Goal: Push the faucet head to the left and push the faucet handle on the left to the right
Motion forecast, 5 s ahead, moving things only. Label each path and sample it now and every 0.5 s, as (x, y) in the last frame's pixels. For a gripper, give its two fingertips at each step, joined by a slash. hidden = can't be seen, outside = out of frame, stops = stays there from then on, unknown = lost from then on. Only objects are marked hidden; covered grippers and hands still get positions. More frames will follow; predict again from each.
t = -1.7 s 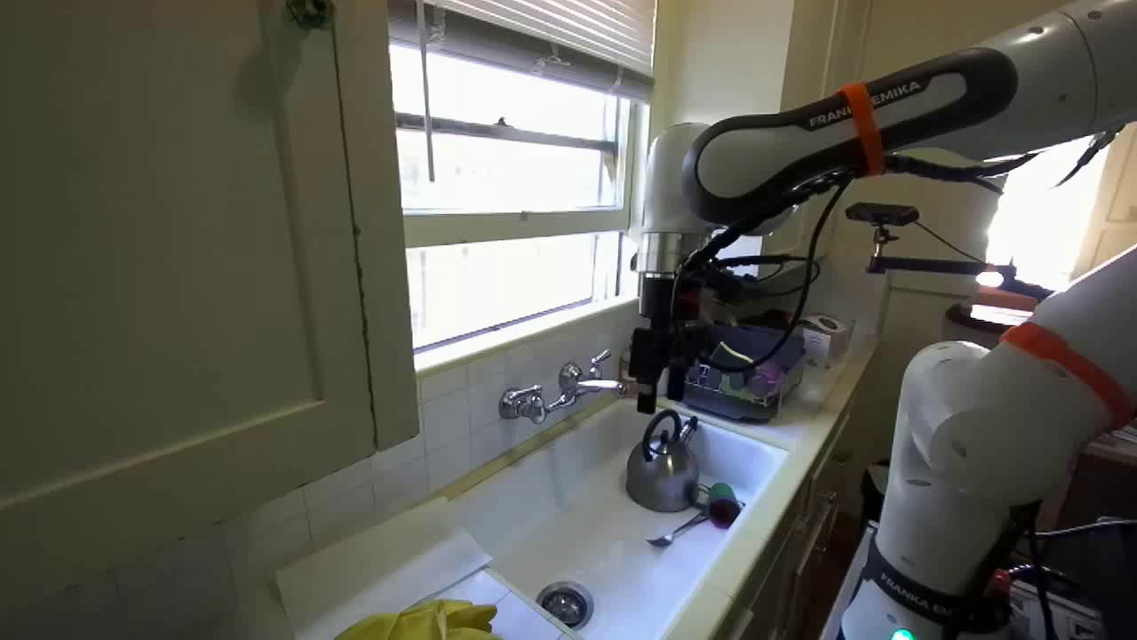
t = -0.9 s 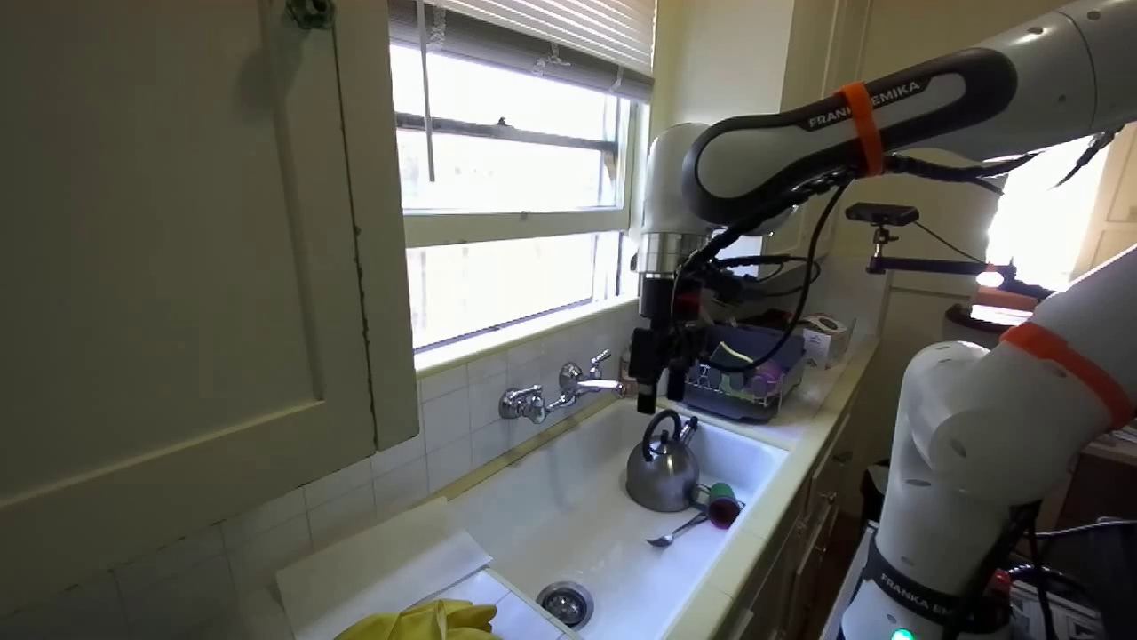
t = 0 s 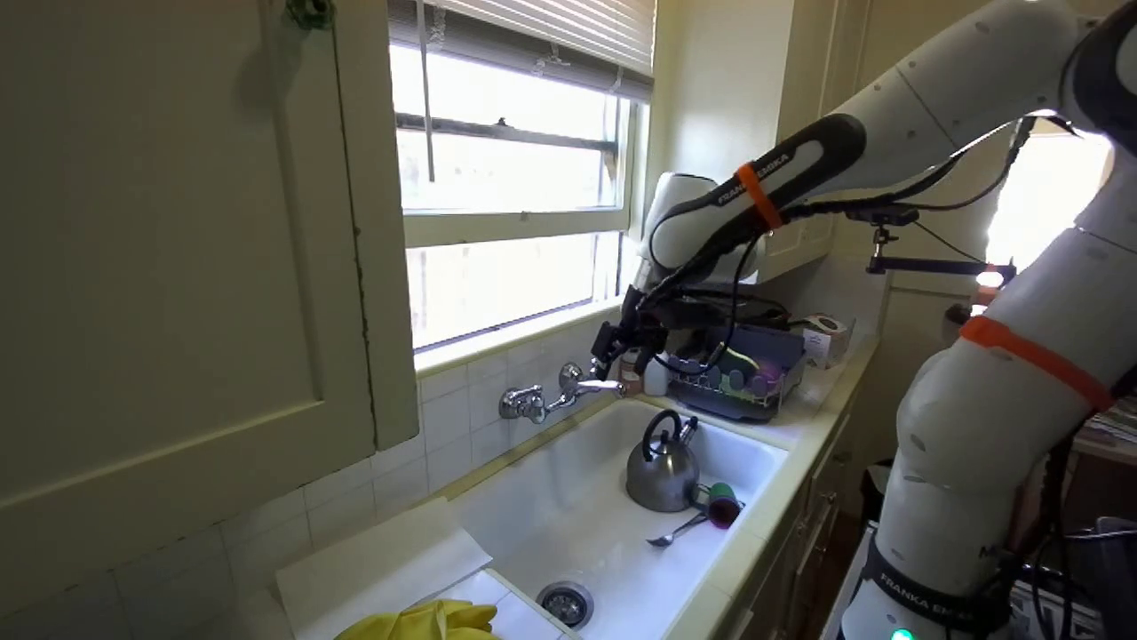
gripper: (636, 374)/(602, 379) (637, 376)/(604, 383) (638, 373)/(605, 380) (636, 376)/(607, 386) (621, 379)/(597, 391) (613, 385)/(590, 397) (611, 386)/(587, 397) (606, 389)/(578, 400) (599, 393)/(569, 402) stops

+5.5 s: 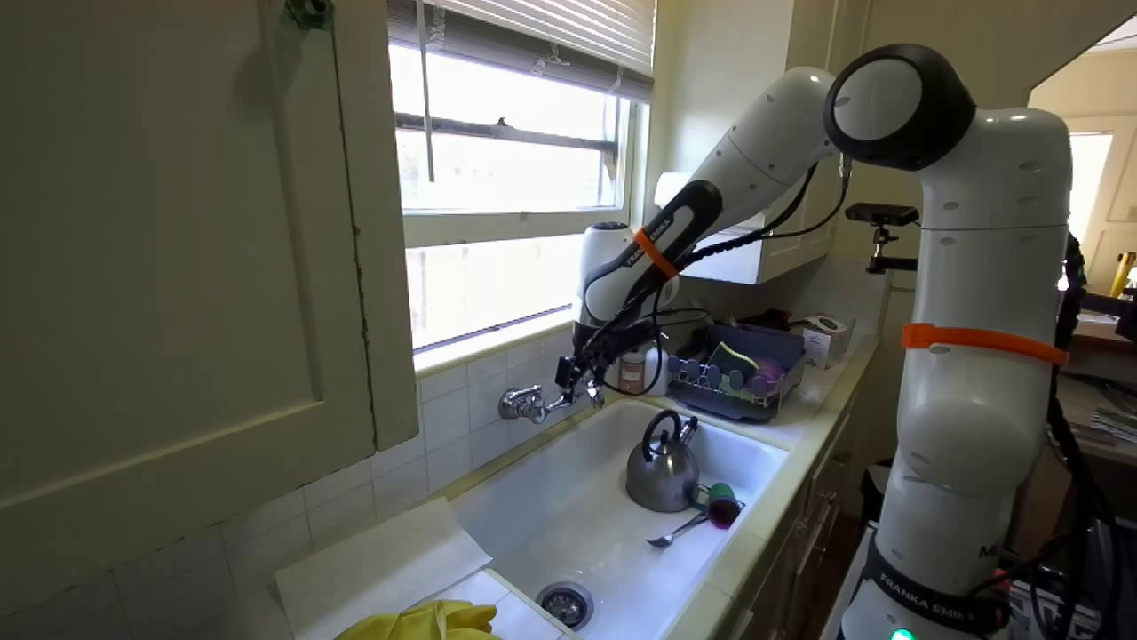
gripper: (597, 385)/(569, 400) (586, 369)/(554, 383) (563, 378)/(522, 384) (553, 390)/(510, 389) (545, 397)/(504, 393) (554, 397)/(514, 394) (557, 393)/(516, 394) (567, 393)/(527, 401) (570, 392)/(530, 402) (575, 376)/(535, 384) (592, 352)/(555, 360)

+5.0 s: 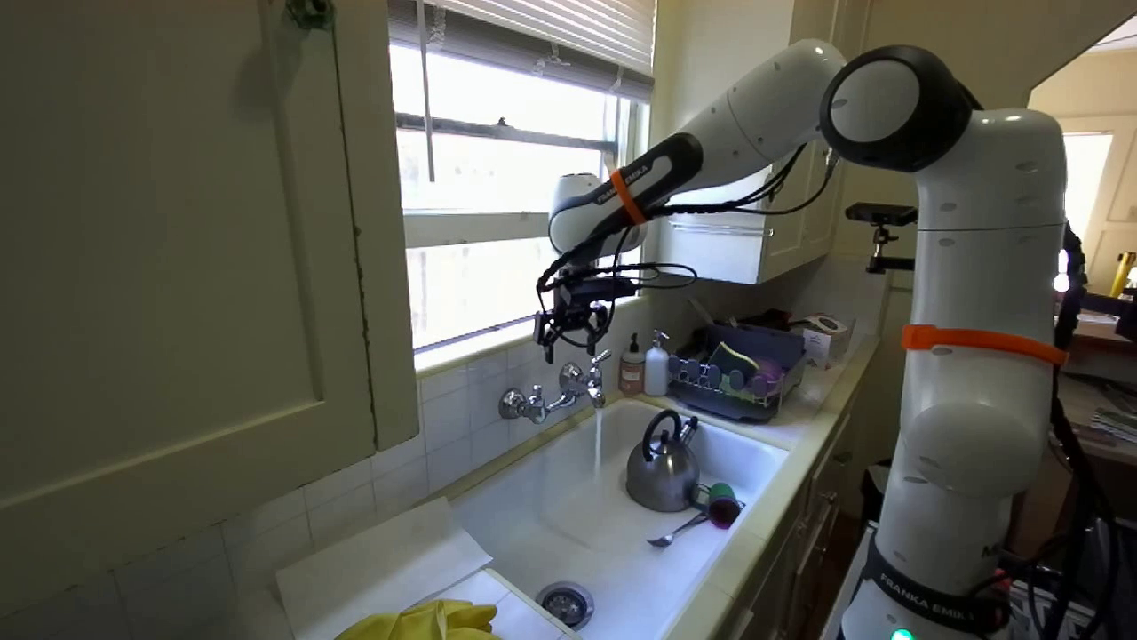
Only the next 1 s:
gripper: (592, 352)/(555, 360) (613, 348)/(580, 357) (628, 352)/(597, 362)

